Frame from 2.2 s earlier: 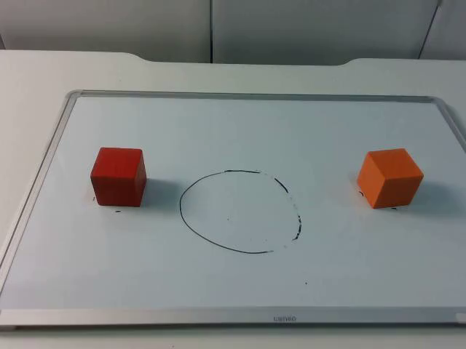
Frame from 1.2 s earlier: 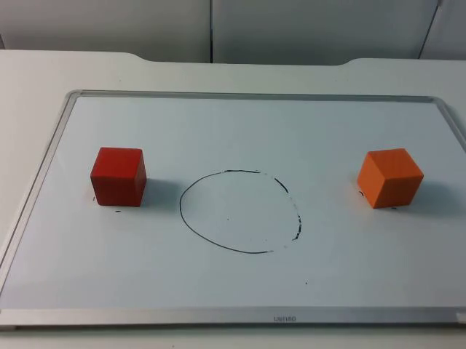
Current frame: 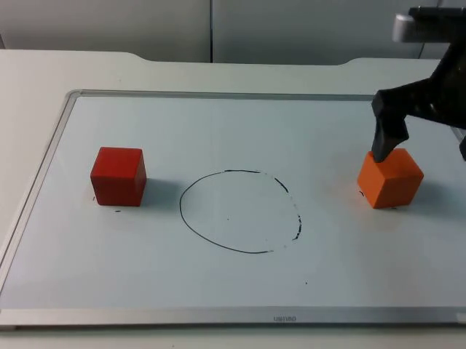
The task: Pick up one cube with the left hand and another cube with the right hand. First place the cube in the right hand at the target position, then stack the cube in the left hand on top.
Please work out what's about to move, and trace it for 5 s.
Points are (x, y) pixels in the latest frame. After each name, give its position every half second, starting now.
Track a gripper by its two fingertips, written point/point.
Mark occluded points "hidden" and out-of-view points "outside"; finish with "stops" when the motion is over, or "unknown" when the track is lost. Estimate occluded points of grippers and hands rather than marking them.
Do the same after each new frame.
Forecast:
orange cube: (390, 178) (390, 178) (398, 177) (443, 43) hidden hidden hidden hidden hidden hidden hidden
left gripper: outside outside outside outside outside outside outside (70, 105)/(163, 117) (85, 159)/(171, 171) (87, 176)/(170, 186) (93, 184)/(173, 193)
right gripper: (377, 160)/(464, 158) (360, 188)/(441, 187) (374, 180)/(427, 177) (423, 45)/(465, 41) outside outside outside outside outside outside outside

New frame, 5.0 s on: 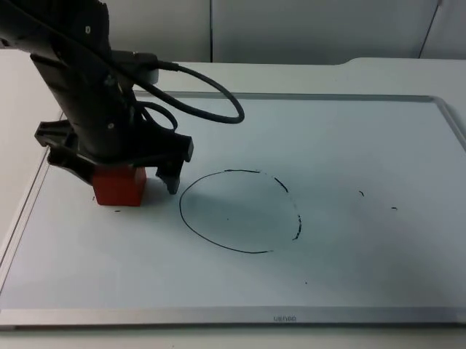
red cube: (119, 177) (128, 182) (89, 71) (64, 43) (61, 118) (68, 117) (75, 116) stops
orange cube: hidden hidden hidden hidden (316, 97) (283, 147) (255, 187) (251, 188) (248, 187) (248, 194) (248, 196)
left gripper: (93, 184)/(173, 193) (102, 185)/(152, 195) (56, 70)/(126, 86) (30, 30)/(105, 62) (34, 91)/(96, 144) (42, 90)/(102, 142) (48, 89)/(107, 141) stops
right gripper: outside outside outside outside (293, 107)/(345, 77) (261, 156)/(308, 129) (235, 196)/(277, 171) (231, 199)/(272, 172) (228, 198)/(269, 171) (228, 204)/(269, 178) (203, 178)/(283, 150)

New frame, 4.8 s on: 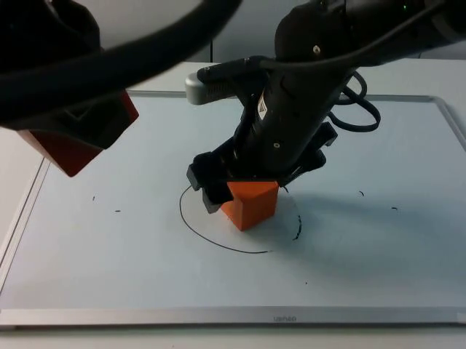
red cube: (76, 116) (113, 111) (202, 104) (253, 135) (258, 160) (247, 161) (250, 167) stops
left gripper: (49, 89)/(108, 140) (88, 85)/(146, 136) (182, 80)/(236, 129) (235, 116)/(279, 160) (242, 144)/(281, 184) (231, 145)/(267, 185) (234, 151)/(269, 192) (235, 152)/(271, 192) outside outside outside
right gripper: (210, 210)/(284, 180) (199, 161)/(282, 135) outside outside outside outside outside outside outside outside outside

